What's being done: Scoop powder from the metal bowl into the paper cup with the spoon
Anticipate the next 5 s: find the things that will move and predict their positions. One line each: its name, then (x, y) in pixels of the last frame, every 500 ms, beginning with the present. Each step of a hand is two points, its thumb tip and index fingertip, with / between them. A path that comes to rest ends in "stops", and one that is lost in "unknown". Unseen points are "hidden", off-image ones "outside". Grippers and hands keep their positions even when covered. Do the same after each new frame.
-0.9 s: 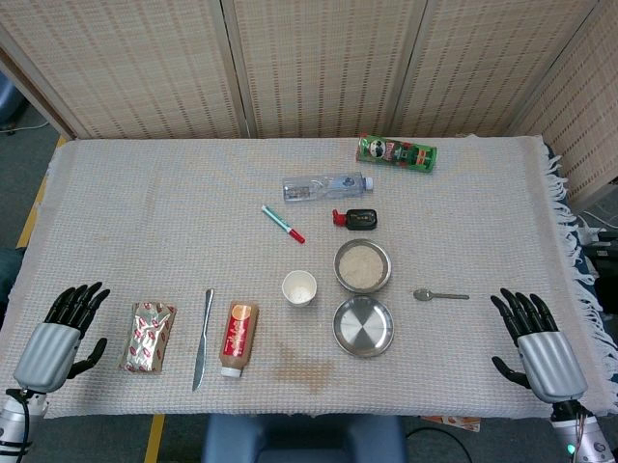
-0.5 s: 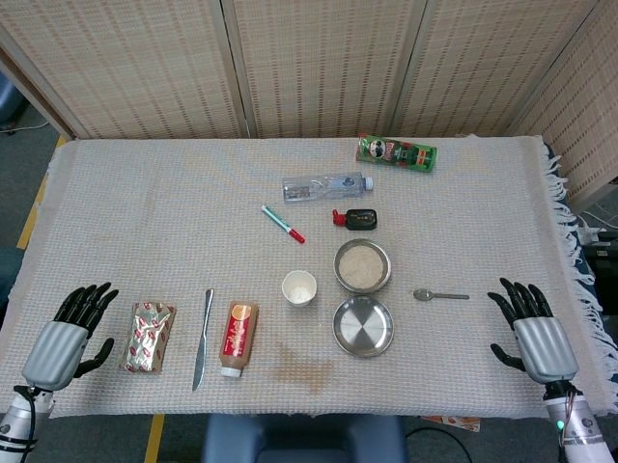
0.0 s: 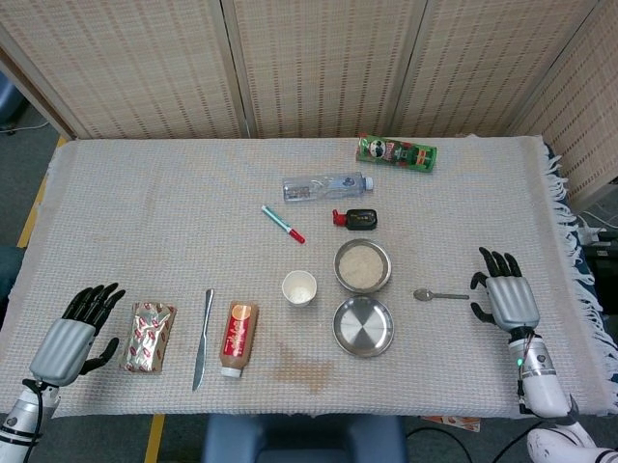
small metal spoon: (440, 295) (440, 295) (440, 295) (440, 295) (440, 294) (439, 295) (433, 277) (414, 261) (385, 255) (378, 261) (369, 269)
right robot hand: (472, 304)/(472, 287) (463, 301)/(461, 289) (455, 299)/(453, 290) (451, 299)/(450, 292) (450, 298)/(449, 292) (449, 298)/(448, 292) (444, 281)/(443, 274) (424, 264)/(423, 258) (392, 256)/(390, 250) (384, 262)/(382, 255) (375, 269)/(373, 262)

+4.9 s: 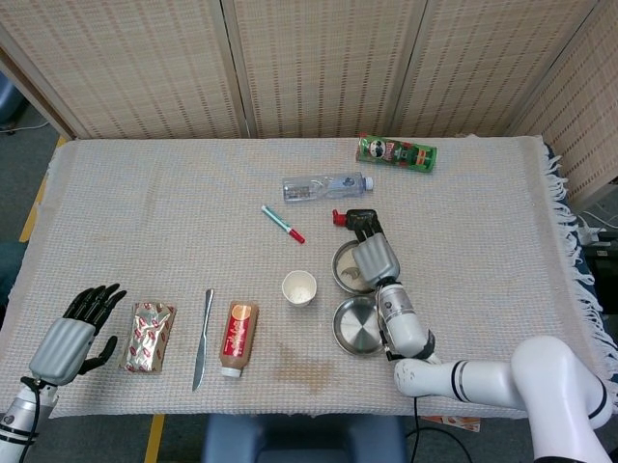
small metal spoon: (368, 267) (372, 274) (375, 272) (362, 272) (342, 274) (322, 276) (317, 277) (314, 279) (311, 278) (314, 277) (325, 277)
right robot hand: (374, 267)/(372, 260) (380, 275)/(379, 268) (384, 273)/(382, 266) (374, 274)/(372, 267) (355, 276)/(352, 269) (333, 277)/(330, 271) (326, 276)/(323, 270) (322, 277)/(319, 271) (319, 275)/(314, 270) (321, 274)/(316, 269) (334, 275)/(329, 269)

